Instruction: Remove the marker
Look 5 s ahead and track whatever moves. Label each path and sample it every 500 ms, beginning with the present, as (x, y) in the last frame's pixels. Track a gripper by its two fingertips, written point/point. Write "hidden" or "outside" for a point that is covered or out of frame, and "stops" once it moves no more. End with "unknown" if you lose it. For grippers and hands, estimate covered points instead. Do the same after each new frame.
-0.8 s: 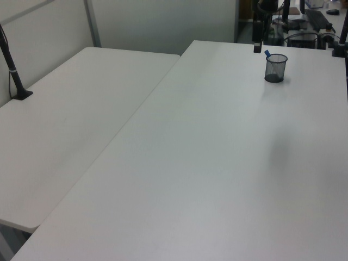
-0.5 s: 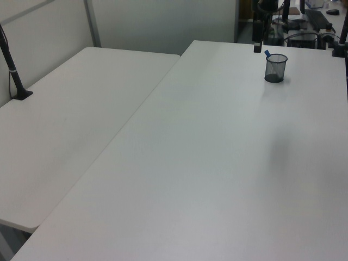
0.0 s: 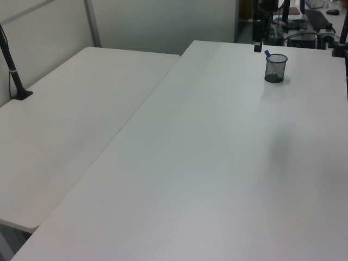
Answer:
blue and white marker: (274, 65) (274, 65) (274, 65) (274, 65) (274, 65) (274, 65) (275, 58) (278, 48) (280, 56) (276, 79) (274, 95)
gripper: (265, 40)/(258, 51) (270, 32)/(261, 42) (277, 33)/(269, 42) (274, 41)/(267, 49) (270, 49)/(265, 55) (266, 56)/(265, 58) (266, 52)/(264, 54) (270, 31)/(269, 33) (268, 47)/(267, 49) (264, 75)/(264, 77) (261, 86)/(261, 90)

